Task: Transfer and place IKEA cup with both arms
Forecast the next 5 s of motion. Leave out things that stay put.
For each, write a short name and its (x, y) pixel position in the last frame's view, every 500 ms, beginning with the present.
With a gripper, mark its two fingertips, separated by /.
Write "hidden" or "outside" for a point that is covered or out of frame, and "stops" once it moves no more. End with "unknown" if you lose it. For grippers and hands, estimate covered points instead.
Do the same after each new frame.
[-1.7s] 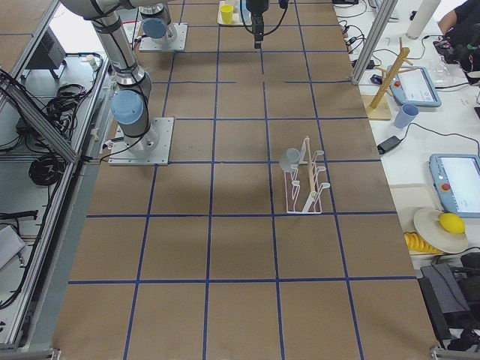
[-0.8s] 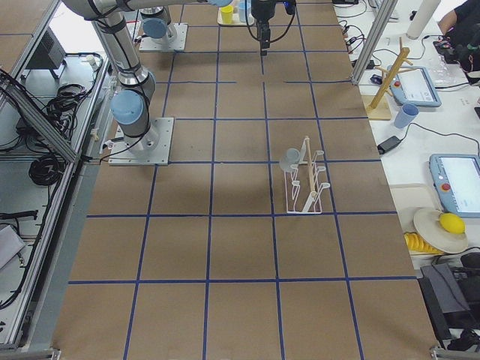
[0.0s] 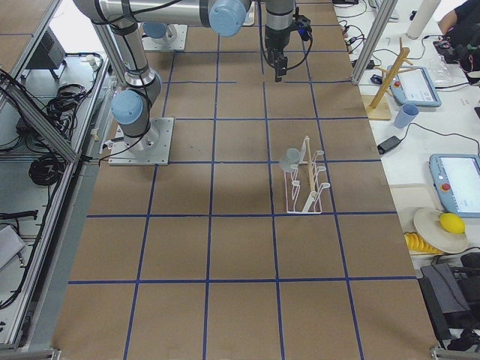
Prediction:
robot's right gripper: (271, 65)/(278, 82) (276, 87)/(288, 103) (274, 110)/(289, 125) (279, 131)/(295, 145) (282, 138)/(299, 152) (282, 143)/(298, 157) (283, 144)/(299, 158) (285, 145)/(302, 159) stops

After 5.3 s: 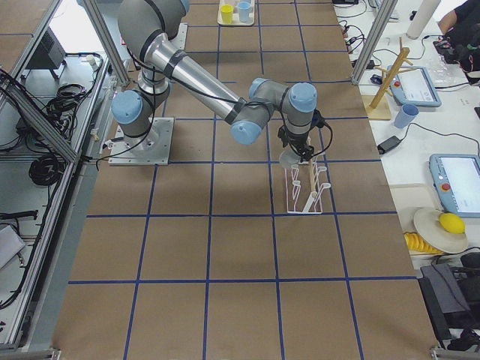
pale grey cup: (289, 157) (289, 157) (289, 158) (290, 158) (290, 155) (290, 150) (287, 143) (284, 138) hidden hidden hidden
robot's right gripper: (286, 147)/(302, 161) (285, 149)/(301, 163) (287, 151)/(299, 162) (288, 151)/(299, 162) (288, 150)/(299, 160) (287, 144)/(299, 154) (284, 136)/(296, 147) (279, 124)/(292, 135) (269, 91)/(282, 102) (266, 49)/(279, 61) (262, 10)/(276, 20)

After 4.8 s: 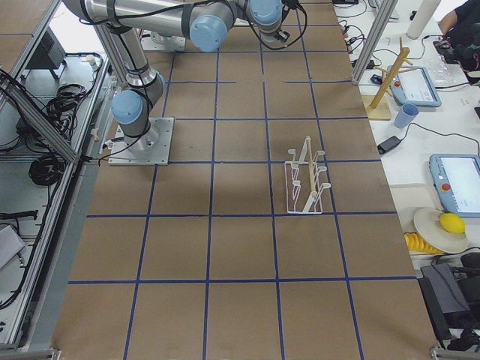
robot's right gripper: (265, 26)/(278, 37) outside/(270, 3) outside outside outside outside stops

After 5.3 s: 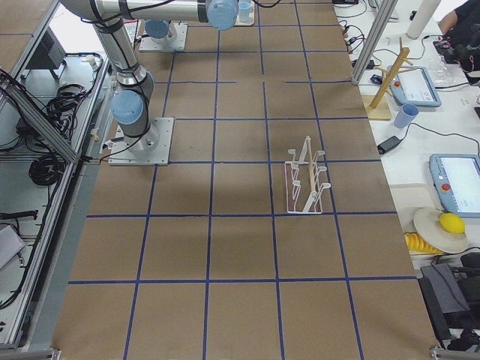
robot's right gripper: outside outside outside/(266, 3) (247, 24)/(263, 38) (246, 40)/(259, 53) (252, 39)/(257, 55) (265, 36)/(265, 52) (263, 37)/(263, 54) (264, 40)/(264, 55) stops

